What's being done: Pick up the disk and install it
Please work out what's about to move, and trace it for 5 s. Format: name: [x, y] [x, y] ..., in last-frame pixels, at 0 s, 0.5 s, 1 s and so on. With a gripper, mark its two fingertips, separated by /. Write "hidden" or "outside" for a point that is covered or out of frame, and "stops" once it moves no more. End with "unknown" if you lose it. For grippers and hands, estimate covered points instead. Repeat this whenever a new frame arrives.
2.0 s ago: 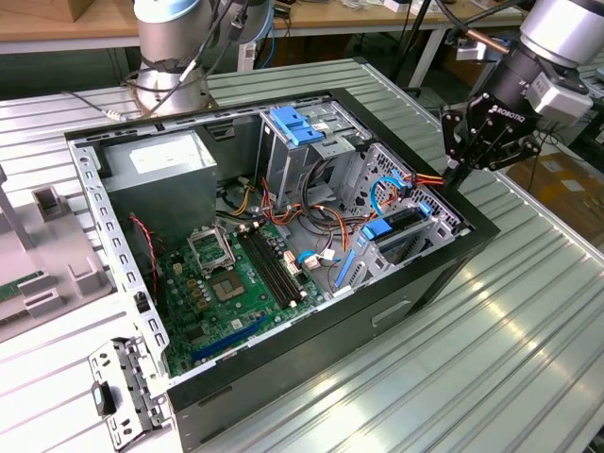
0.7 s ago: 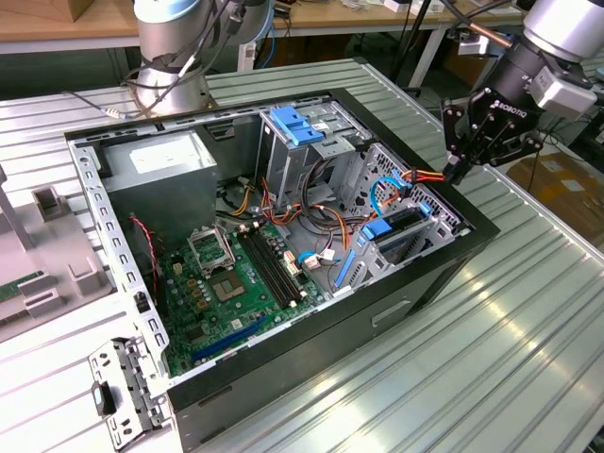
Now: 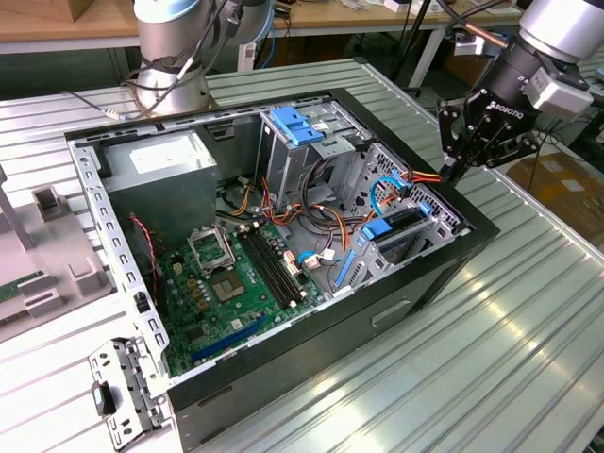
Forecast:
power cable with black connector: [436, 179] [434, 180] [432, 181] [430, 182] [428, 182] [425, 183] [422, 184] [420, 185] [417, 186] stops
gripper: [451, 174]/[456, 175] [449, 174]/[454, 176] [447, 175]/[452, 177] [445, 176]/[450, 178] [443, 177]/[448, 179] [441, 178]/[446, 180] [439, 179]/[443, 181] [436, 180]/[441, 182] [433, 181]/[438, 183] stops

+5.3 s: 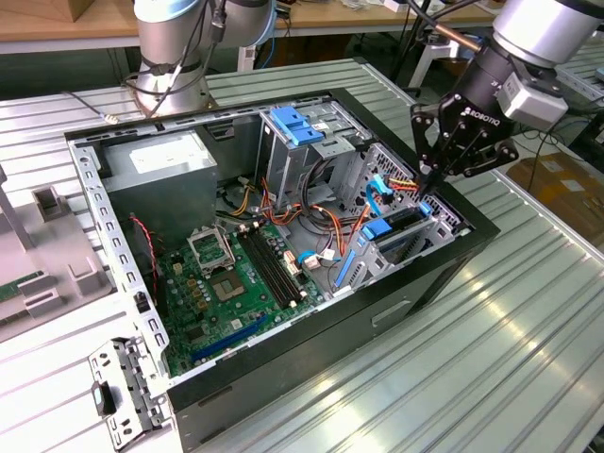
power cable with black connector: [413, 188] [408, 189] [403, 191] [398, 193] stops
gripper: [429, 183]/[434, 185] [427, 184]/[432, 186] [425, 185]/[430, 186] [415, 189]/[420, 191] [413, 190]/[418, 192] stops

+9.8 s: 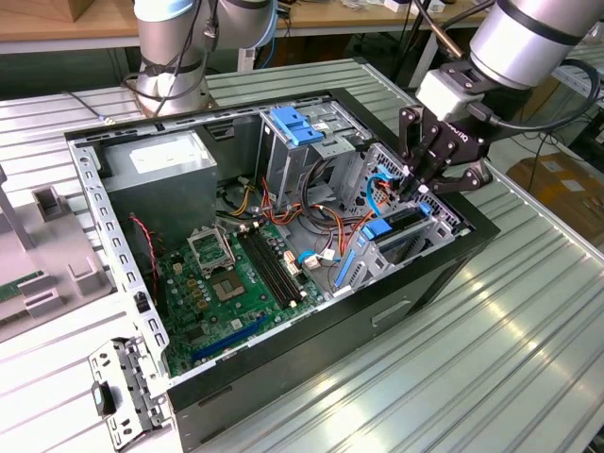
power cable with black connector: [400, 193] [402, 195] [404, 198] [406, 200] [408, 202] [408, 204] [406, 205] stops
gripper: [413, 189]/[417, 193] [415, 190]/[419, 193] [417, 193]/[421, 197] [420, 196]/[423, 200] [421, 199]/[425, 203] [422, 201]/[425, 205] [418, 201]/[422, 204] stops

